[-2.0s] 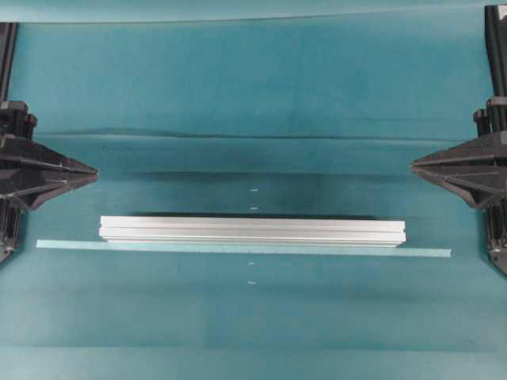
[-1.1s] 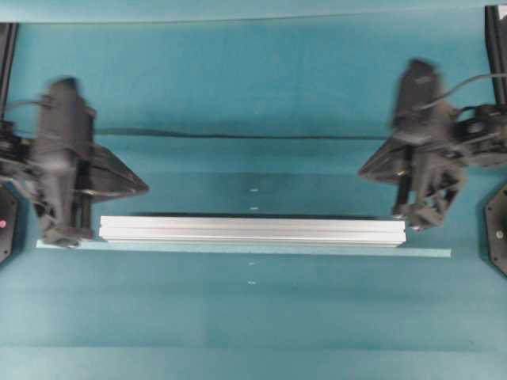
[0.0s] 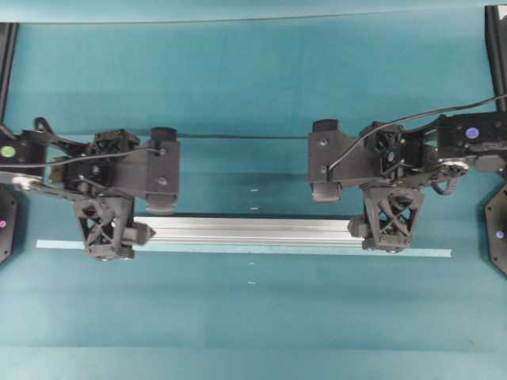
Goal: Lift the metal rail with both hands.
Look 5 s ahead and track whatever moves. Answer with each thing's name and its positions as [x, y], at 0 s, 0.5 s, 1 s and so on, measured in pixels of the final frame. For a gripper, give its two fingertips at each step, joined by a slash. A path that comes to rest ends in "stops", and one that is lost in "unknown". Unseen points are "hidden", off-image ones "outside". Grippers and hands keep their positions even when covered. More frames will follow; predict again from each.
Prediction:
silver metal rail: [253, 231] [253, 231] [253, 231] [253, 231] [253, 231] [253, 230] [253, 228] [253, 229] [254, 219] [256, 205] [252, 187]
robot's left gripper: [161, 188]/[157, 239] [162, 191]/[159, 245] [166, 199]/[163, 252] [172, 205]/[170, 254] [169, 207]/[167, 256] [174, 216]/[173, 246] [174, 224]/[174, 242] [174, 225]/[173, 243] [164, 213]/[163, 233] [147, 191]/[146, 213] [118, 171]/[118, 198]
robot's right gripper: [350, 237]/[347, 184] [342, 241]/[338, 187] [344, 255]/[340, 203] [341, 260]/[337, 210] [341, 261]/[337, 212] [341, 252]/[339, 215] [341, 247]/[340, 228] [341, 247]/[340, 228] [355, 243]/[353, 222] [374, 231]/[376, 207] [393, 216]/[393, 187]

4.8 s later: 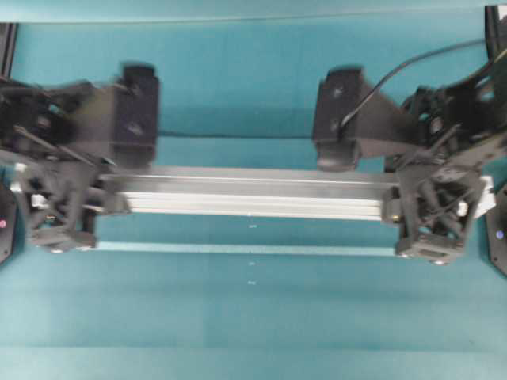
silver metal rail: [253, 193] [250, 179] [251, 178] [252, 177] [251, 190] [250, 207] [248, 222] [246, 229] [249, 231] stops
robot's left gripper: [133, 179]/[132, 204] [113, 168]/[113, 196] [115, 168]/[115, 196] [116, 168]/[115, 196] [119, 169]/[119, 197] [136, 197]/[136, 221] [150, 217]/[151, 237] [156, 222]/[157, 240] [164, 223]/[164, 241] stops
robot's right gripper: [384, 223]/[384, 196] [401, 210]/[401, 179] [401, 209]/[401, 178] [401, 210]/[401, 179] [401, 208]/[402, 178] [367, 231]/[368, 205] [346, 242]/[348, 220] [331, 248]/[332, 228] [339, 251]/[340, 232] stops

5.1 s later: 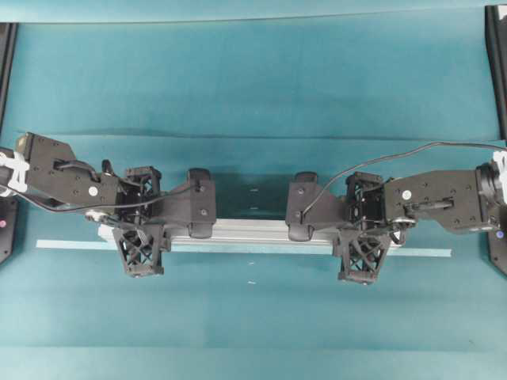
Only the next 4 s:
robot's left gripper: [167, 224]/[167, 241] [174, 225]/[174, 243] [170, 213]/[170, 262] [162, 209]/[161, 259] [156, 188]/[154, 245] [144, 170]/[139, 232] [118, 151]/[109, 219] [117, 151]/[108, 219] [112, 148]/[102, 217]
robot's right gripper: [338, 251]/[339, 232] [339, 248]/[341, 229] [339, 261]/[343, 213] [327, 251]/[331, 201] [333, 223]/[338, 166] [371, 205]/[371, 141] [425, 193]/[420, 123] stops

